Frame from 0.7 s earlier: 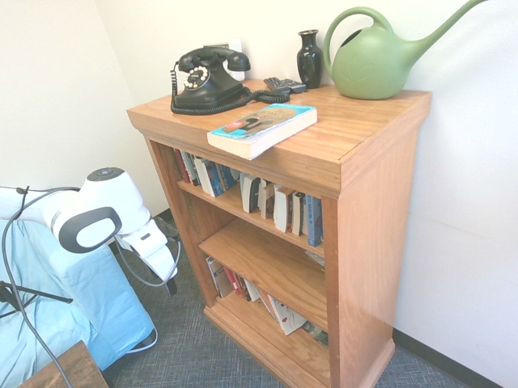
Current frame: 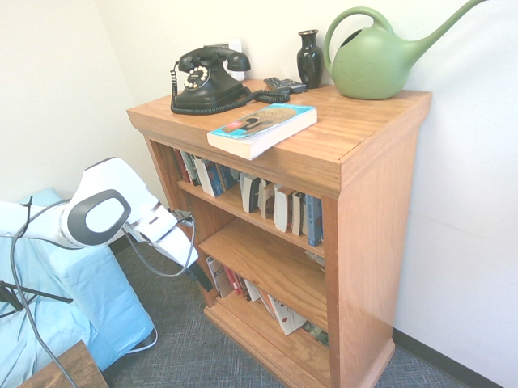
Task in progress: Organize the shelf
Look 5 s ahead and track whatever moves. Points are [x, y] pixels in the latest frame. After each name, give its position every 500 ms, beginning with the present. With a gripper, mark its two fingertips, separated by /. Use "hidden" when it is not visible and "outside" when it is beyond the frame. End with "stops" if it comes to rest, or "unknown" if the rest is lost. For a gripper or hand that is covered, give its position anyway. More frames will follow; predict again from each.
blue and gold paperback book: [262, 128] [262, 128] [262, 128] [262, 128] [262, 128] [262, 128] [262, 128] [262, 128] [261, 127] [252, 121] [227, 124]
gripper: [210, 284]/[196, 275] [230, 228]/[223, 238] [214, 171]/[219, 195] [208, 145]/[218, 175] [217, 128]/[226, 161] [234, 119]/[241, 152] [242, 116]/[248, 150] [244, 119]/[249, 148] [247, 128]/[249, 144] [246, 132]/[247, 138] [207, 124]/[207, 128]

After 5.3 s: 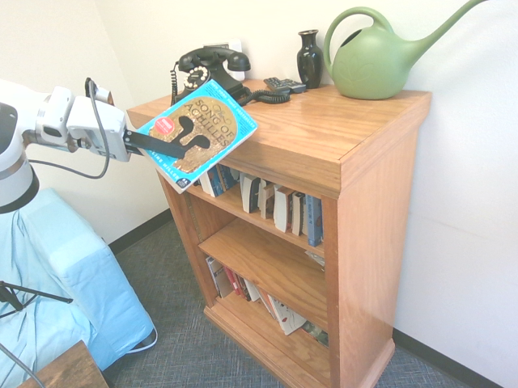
blue and gold paperback book: [197, 135] [146, 173] [152, 194] [163, 200] [179, 205] [190, 201] [197, 194] [197, 187] [201, 178] [203, 185] [216, 178]
gripper: [180, 153]/[180, 155] [136, 194]/[135, 194] [140, 210]/[137, 209] [152, 215]/[149, 215] [169, 221]/[166, 221] [181, 218]/[178, 217] [190, 207]/[186, 206] [190, 196]/[187, 196] [194, 188]/[190, 188] [193, 195]/[190, 194] [207, 190]/[204, 189]

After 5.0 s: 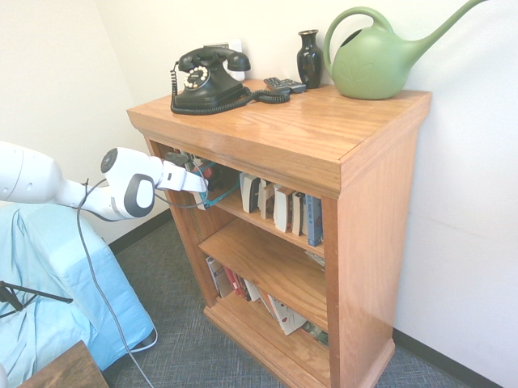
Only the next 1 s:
gripper: [207, 190]/[204, 189] [218, 186]/[215, 185] [219, 189]/[214, 188]

